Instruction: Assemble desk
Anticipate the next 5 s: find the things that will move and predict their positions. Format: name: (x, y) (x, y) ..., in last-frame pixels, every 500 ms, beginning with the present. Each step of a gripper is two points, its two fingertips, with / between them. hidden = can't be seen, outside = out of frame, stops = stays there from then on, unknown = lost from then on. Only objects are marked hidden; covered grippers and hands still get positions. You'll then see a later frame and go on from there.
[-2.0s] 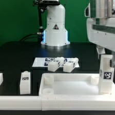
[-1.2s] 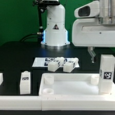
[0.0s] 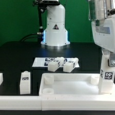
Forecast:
gripper: (108, 63)/(112, 65) (105, 63)/outside (98, 63)/outside (102, 64)/outside (103, 64)/(113, 65) (106, 64)/(110, 66) (98, 62)/outside (97, 64)/outside (98, 65)/outside (103, 65)/(113, 66) (106, 64)/(111, 67)

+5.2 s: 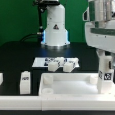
white desk leg with tags: (106, 76) (106, 76) (106, 76) (106, 76) (104, 76) (102, 76) stops
white desk top: (77, 86) (77, 86) (77, 86) (77, 86) (76, 85) (75, 84) stops
gripper: (105, 64)/(112, 67) (99, 64)/outside (99, 65)/outside (102, 65)/(114, 65) (98, 65)/(109, 66) (94, 64)/(113, 66) (95, 53)/outside (91, 50)/outside (85, 41)/(109, 40) (75, 44)/(96, 44) (72, 48)/(92, 49)

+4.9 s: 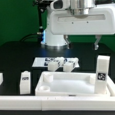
white desk leg with tags: (71, 65) (71, 65) (71, 65) (71, 65) (71, 65) (71, 65) (71, 65) (71, 65) (71, 65) (71, 65) (70, 58)
gripper: (73, 48)/(93, 49) (63, 51)/(81, 53) (59, 51)/(77, 52) (57, 53)/(74, 56) (60, 57)/(75, 60) (60, 58)/(76, 61) (63, 61)/(79, 62) (60, 61)/(75, 64) (61, 62)/(75, 65) (62, 64)/(76, 67) (65, 60)/(71, 61)

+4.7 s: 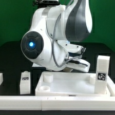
white desk leg with tags: (70, 65) (70, 53) (68, 51) (66, 52) (60, 54) (54, 57) (47, 60) (46, 66) (44, 69) (44, 70) (43, 70)
gripper: (65, 65)/(72, 66) (64, 54)/(71, 54) (65, 53)/(73, 53) (60, 45)/(69, 44) (54, 44)/(64, 43) (49, 45)/(59, 45) (42, 47)/(53, 48) (42, 54)/(52, 54) (40, 56)/(50, 57) (39, 59)/(49, 60) (33, 57)/(55, 58)

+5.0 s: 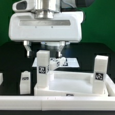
white desk leg with tags: (100, 76) (100, 76) (105, 74) stops
white desk top: (74, 84) (74, 84) (77, 85) stops
white desk leg with tags: (43, 70) (43, 70) (48, 71) (48, 72) (48, 73) (48, 73) (48, 73) (48, 73) (48, 74) stops
gripper: (33, 57)/(55, 58) (36, 60)/(59, 59) (43, 60)/(52, 60) (46, 61)/(51, 63) (46, 60)/(53, 64) (39, 60)/(58, 63) (36, 60)/(60, 59) (42, 59)/(52, 60) (42, 59)/(46, 61) (44, 60)/(42, 62) (46, 59)/(45, 62)

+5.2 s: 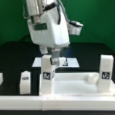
gripper: (47, 60)/(53, 63) (38, 63)/(60, 64) (44, 64)/(54, 65) (49, 64)/(50, 66) (50, 64)/(52, 66) (45, 64)/(61, 66) (37, 63)/(61, 62) (42, 63)/(53, 63) (45, 62)/(50, 65) (46, 62)/(46, 65) (50, 62)/(45, 66)

